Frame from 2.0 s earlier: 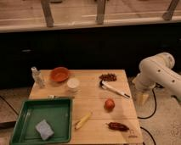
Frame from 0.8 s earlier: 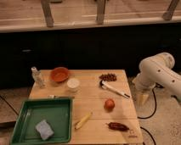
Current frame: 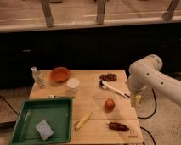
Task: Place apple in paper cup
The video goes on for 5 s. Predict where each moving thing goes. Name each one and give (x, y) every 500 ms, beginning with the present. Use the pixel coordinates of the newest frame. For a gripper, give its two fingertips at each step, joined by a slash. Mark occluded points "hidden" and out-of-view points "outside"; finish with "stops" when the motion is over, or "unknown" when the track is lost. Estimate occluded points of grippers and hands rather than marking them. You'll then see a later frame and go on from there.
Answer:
robot's right gripper: (131, 107)/(124, 87) (125, 108)/(117, 89) (121, 110)/(111, 92) (118, 112)/(107, 95) (118, 112)/(106, 96) (117, 113)/(105, 98) (117, 114)/(104, 99) (116, 115)/(103, 100) (114, 115)/(103, 102) (113, 115)/(103, 104) (112, 116)/(104, 106)

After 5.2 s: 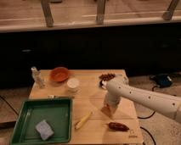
red apple: (111, 107) (111, 102) (108, 99) (104, 95) (99, 91) (94, 87) (91, 85) (88, 82) (85, 80) (83, 78) (81, 77)
robot's right gripper: (111, 113)/(105, 106) (108, 107)/(106, 105) (102, 100)/(101, 99) (97, 98)/(96, 97) (94, 94)/(92, 93) (89, 91)/(88, 90) (85, 89)/(84, 88) (83, 86)/(82, 85) (80, 84)/(79, 83) (78, 82)/(77, 82) (76, 81)/(74, 80)

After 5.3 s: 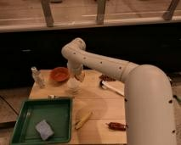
red apple: (79, 76) (78, 75) (77, 74) (76, 74) (76, 74) (75, 73) (75, 73) (75, 73) stops
robot's right gripper: (75, 81)/(74, 80) (74, 80)/(73, 79) (74, 80)/(71, 79) (73, 79)/(71, 78) (73, 79)/(70, 78) (72, 79)/(70, 77) (72, 78)/(70, 77) (72, 78)/(69, 77) (73, 79)/(68, 76) stops

